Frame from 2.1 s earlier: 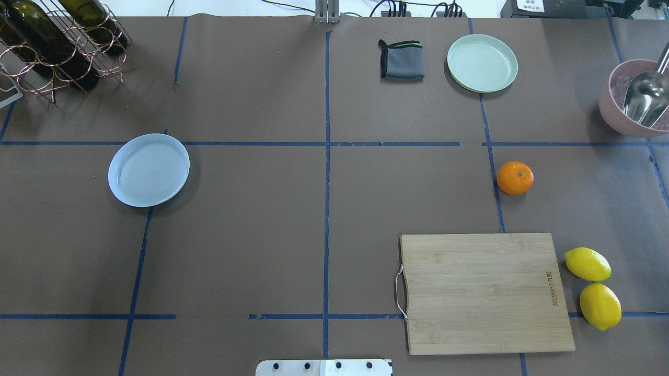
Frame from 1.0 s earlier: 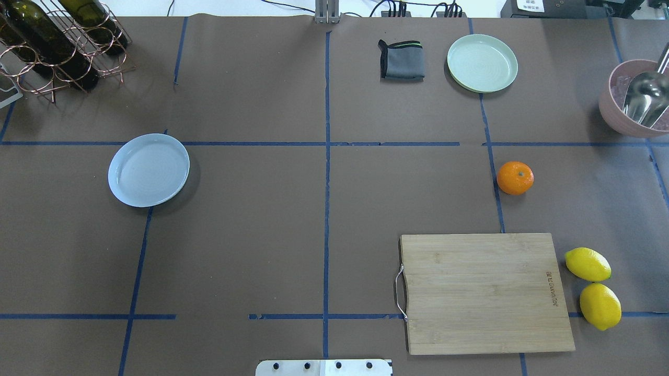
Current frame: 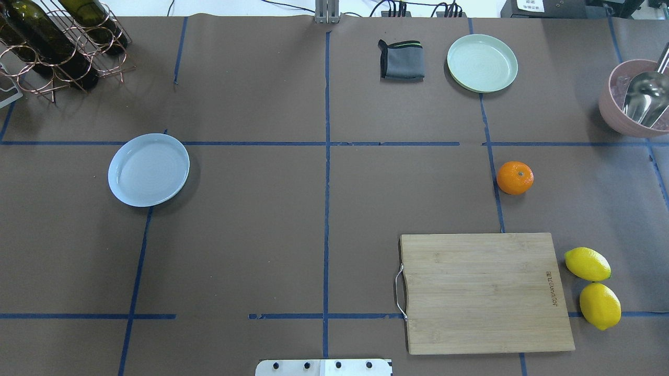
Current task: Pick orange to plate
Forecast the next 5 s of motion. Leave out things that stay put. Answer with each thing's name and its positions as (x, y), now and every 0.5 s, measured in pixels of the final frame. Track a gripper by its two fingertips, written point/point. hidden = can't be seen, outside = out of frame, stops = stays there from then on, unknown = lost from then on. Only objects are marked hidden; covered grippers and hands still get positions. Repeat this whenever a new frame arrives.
light blue plate: (148, 170) (148, 170) (149, 170) (149, 170) (153, 169) (177, 159) (257, 142) (313, 170) (319, 177) (324, 185) (326, 187)
robot's left gripper: outside (59, 144)/(81, 141) (106, 161)/(125, 158) (110, 168)/(127, 165) (115, 171)/(127, 169) (141, 157)/(141, 157) (225, 139)/(225, 139) (278, 170)/(278, 170) (287, 183)/(289, 183) (259, 168)/(282, 169) (114, 91)/(153, 103)

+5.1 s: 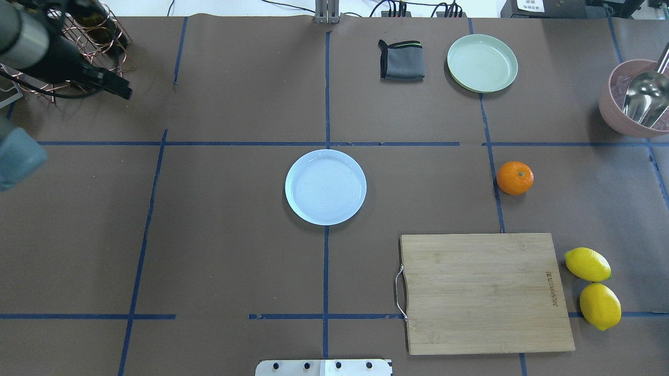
orange: (514, 178) (514, 178) (514, 178) (514, 178) (514, 178) (514, 178) (512, 177) (472, 172) (406, 170) (378, 177) (350, 185)
robot's left gripper: (88, 84)/(127, 95) outside outside outside stops
robot's right gripper: outside (656, 130)/outside (597, 125)/(633, 113) (540, 146)/(578, 136) (502, 164)/(538, 156) (496, 173)/(530, 165) (496, 178)/(528, 170) (465, 166)/(495, 160) (363, 163)/(396, 161) (316, 171)/(348, 171) (316, 184)/(347, 183)

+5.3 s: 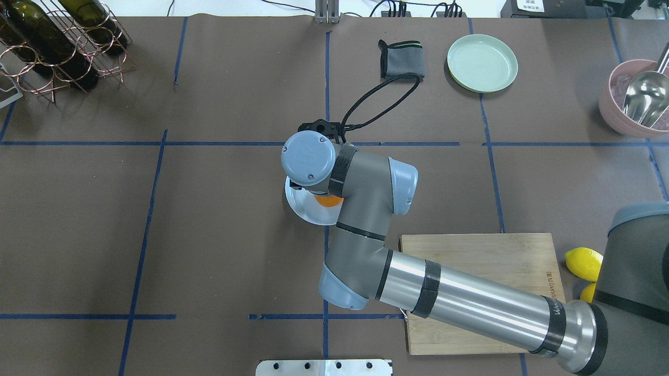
robot's right gripper: (315, 187)/(345, 186) (307, 184)/(345, 183) (338, 140)/(379, 138) (484, 84)/(523, 73) (662, 78)/outside outside outside outside outside outside outside

